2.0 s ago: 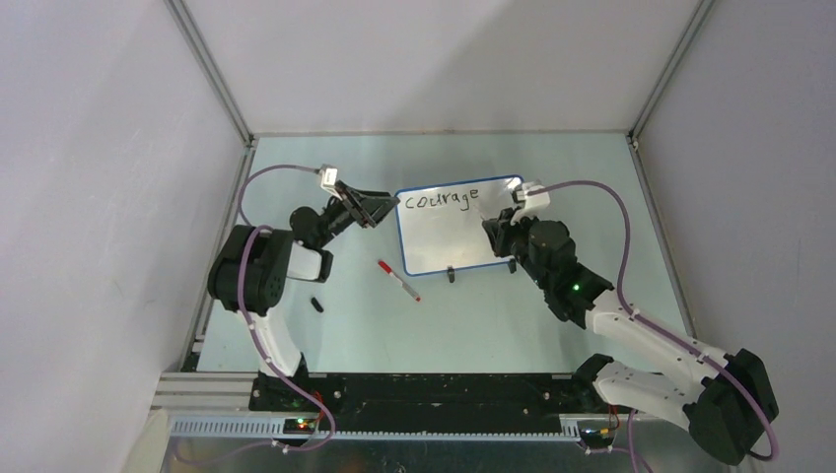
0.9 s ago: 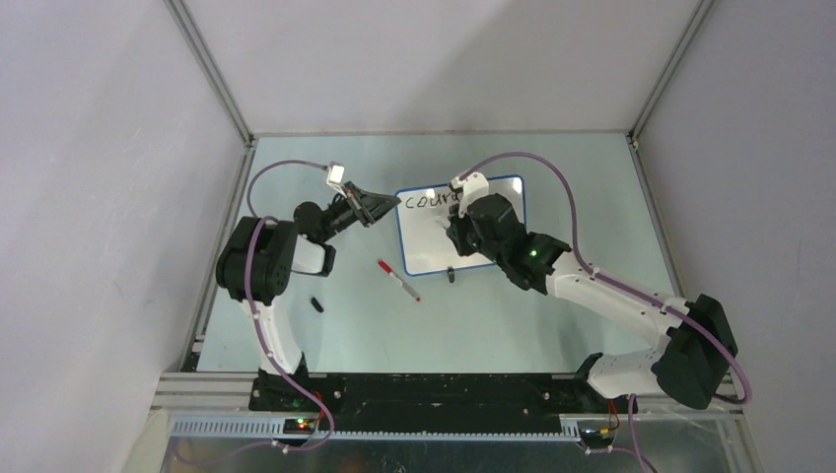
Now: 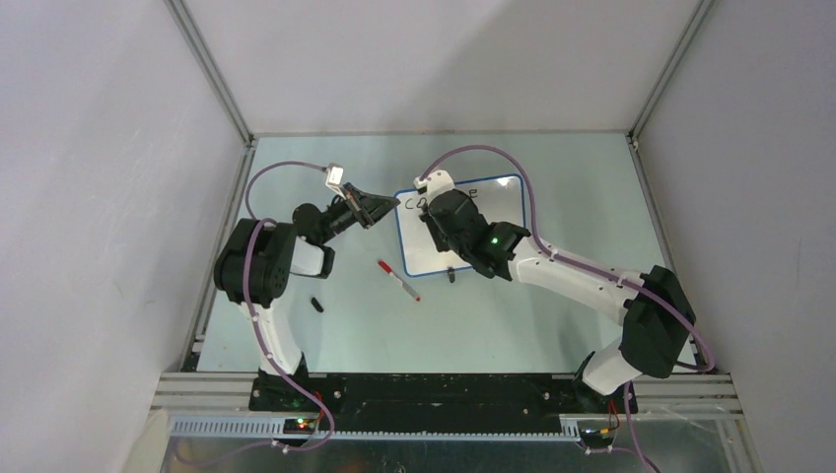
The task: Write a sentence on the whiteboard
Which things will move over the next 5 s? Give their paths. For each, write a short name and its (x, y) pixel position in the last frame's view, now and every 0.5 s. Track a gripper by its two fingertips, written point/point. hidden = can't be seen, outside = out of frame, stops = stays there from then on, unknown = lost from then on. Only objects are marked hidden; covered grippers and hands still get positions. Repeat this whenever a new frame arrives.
robot's right gripper: (437, 226)/(439, 225) (443, 225)/(445, 224) (448, 224)/(450, 223) (447, 225)/(449, 224) (447, 225)/(449, 224) (450, 229)/(452, 228) (452, 225)/(453, 224) stops

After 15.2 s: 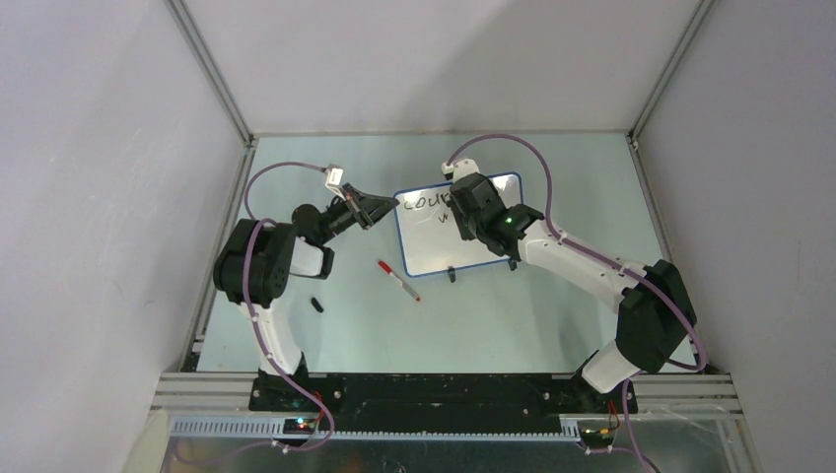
robot's right gripper: (467, 220)/(469, 219) (467, 219)/(469, 219) (467, 219)/(469, 219) (469, 216)/(470, 216) (470, 215)/(472, 215) (472, 217)/(474, 217) (473, 220)/(474, 220) (477, 212)/(479, 212) (485, 216)/(486, 215) (487, 212)/(489, 212) (490, 208)/(492, 208)

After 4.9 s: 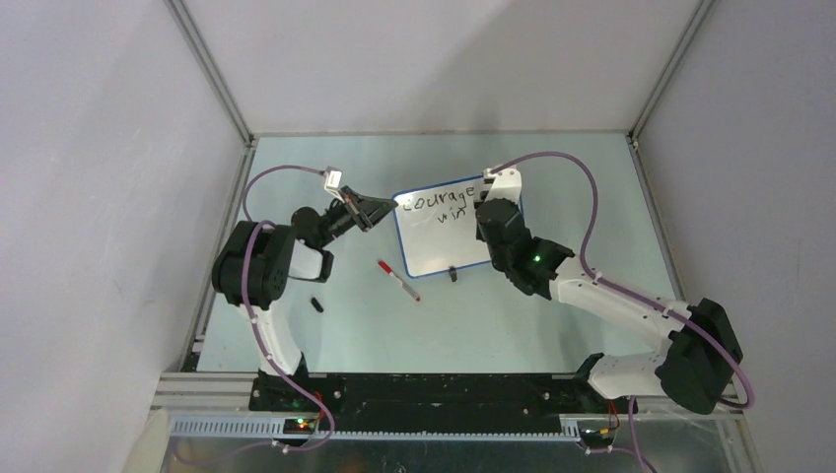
robot's right gripper: (487, 209)/(489, 208) (500, 208)/(502, 208) (488, 212)/(490, 212) (478, 223)/(480, 223) (479, 218)/(481, 218) (482, 216)/(484, 216) (481, 214)/(483, 214) (480, 214)/(482, 213) (478, 215)/(480, 214) stops

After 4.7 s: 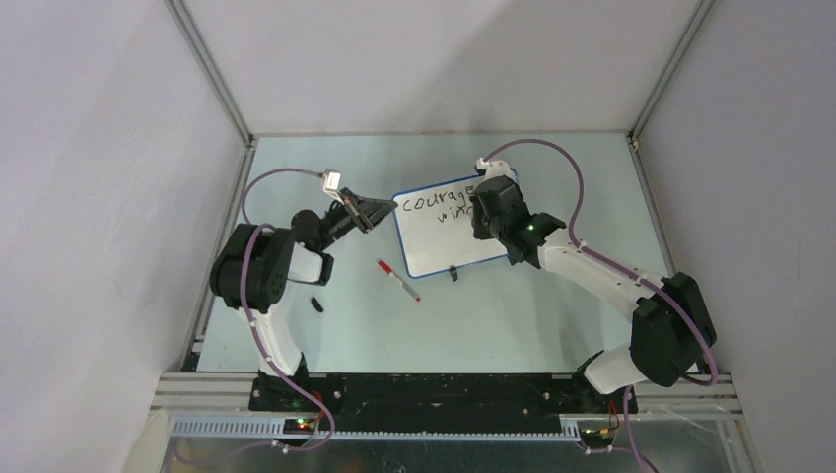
black-ink marker: (475, 216) hidden hidden hidden (468, 227) (460, 231) (456, 233) (454, 242) (457, 244) hidden hidden
robot's right gripper: (477, 220)/(478, 220) (480, 221)/(482, 220) (475, 226)/(477, 226) (473, 225)/(474, 224) (465, 227)/(467, 226) (458, 229)/(460, 229) (452, 227)/(454, 226) (453, 243)/(455, 242) (459, 249)/(461, 248) (463, 249)/(465, 248) (467, 248)/(469, 247)

